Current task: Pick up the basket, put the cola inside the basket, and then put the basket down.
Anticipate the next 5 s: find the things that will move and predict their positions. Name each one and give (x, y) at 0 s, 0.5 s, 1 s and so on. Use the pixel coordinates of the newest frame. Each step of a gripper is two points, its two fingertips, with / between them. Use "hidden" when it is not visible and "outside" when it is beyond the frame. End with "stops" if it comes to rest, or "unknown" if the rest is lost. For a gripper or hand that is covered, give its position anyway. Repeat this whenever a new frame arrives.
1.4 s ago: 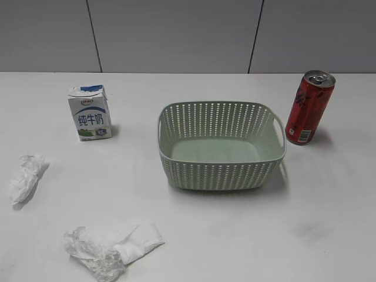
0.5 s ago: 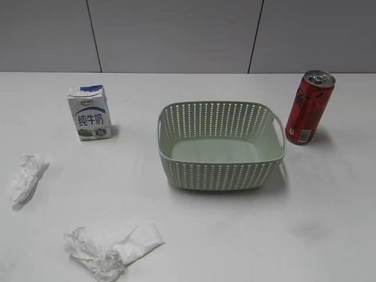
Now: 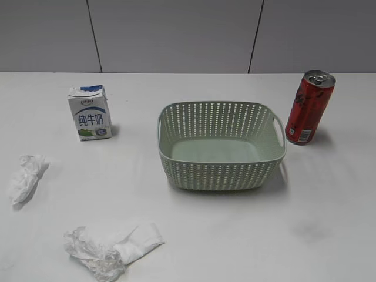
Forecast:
green perforated basket: (222, 146) (222, 146) (222, 146) (222, 146) (222, 146) (222, 146) (221, 147) (221, 145) (205, 148) (164, 173) (166, 170)
robot's left gripper: outside outside outside (53, 80)/(90, 81) (126, 110)/(159, 113) (144, 146)/(174, 148) (157, 149)/(170, 149) (163, 154)/(163, 154) (154, 128)/(154, 128) (88, 171)/(88, 171) (98, 178)/(98, 178)

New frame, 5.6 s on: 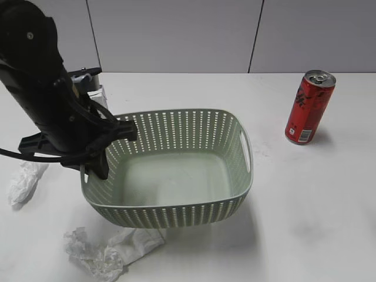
green perforated basket: (169, 168) (169, 168) (169, 168) (169, 168) (169, 168) (170, 171) (172, 178) (171, 181) (170, 181) (169, 184) (170, 186)
red cola can: (310, 107) (310, 107) (310, 107) (310, 107) (310, 107) (310, 107) (333, 83) (285, 75) (208, 99) (186, 143) (188, 168)
robot's left gripper: (102, 175)/(102, 175) (102, 175)/(102, 175) (103, 175)/(103, 175) (103, 175)/(103, 175) (103, 175)/(103, 175) (105, 180)/(105, 180) (113, 186)/(113, 186) (111, 185)/(111, 185) (111, 186)/(111, 186) (110, 188)/(110, 188) (111, 190)/(111, 190)
robot's right gripper: outside (331, 60)/(372, 56) (302, 74)/(338, 68) (298, 91)/(332, 86) (298, 97)/(328, 92) (300, 97)/(326, 92) (320, 69)/(348, 64) (278, 48)/(307, 36) (188, 78)/(217, 62) (170, 128)/(195, 113) (170, 158)/(199, 139)

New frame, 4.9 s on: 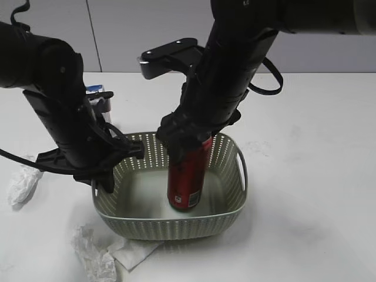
green perforated basket: (170, 186) (171, 185) (170, 189) (171, 190) (186, 167) (201, 143) (205, 132) (205, 128) (207, 132) (207, 137) (207, 137)
red cola can: (189, 167) (185, 168) (183, 171) (185, 172) (198, 149) (211, 125) (215, 116) (215, 114) (216, 118) (216, 123) (216, 123)
robot's left gripper: (110, 190)/(110, 190) (111, 190)/(111, 190) (109, 194)/(109, 194) (109, 197)/(109, 197) (118, 173)/(118, 173) (142, 145)/(142, 145) (151, 137)/(151, 137) (149, 134)/(149, 134) (149, 136)/(158, 135) (124, 135)/(161, 134) (115, 68)/(153, 67)
robot's right gripper: (175, 156)/(199, 139) (164, 140)/(196, 121) (203, 68)/(237, 57) (333, 53)/(368, 53) (373, 68)/outside outside outside outside stops

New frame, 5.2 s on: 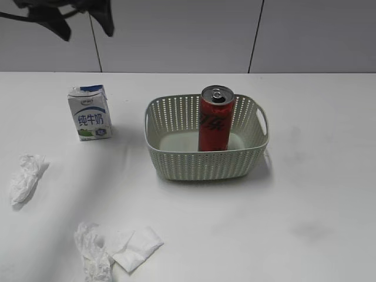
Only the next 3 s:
robot's left gripper: (75, 40)/(114, 38) outside outside outside outside stops

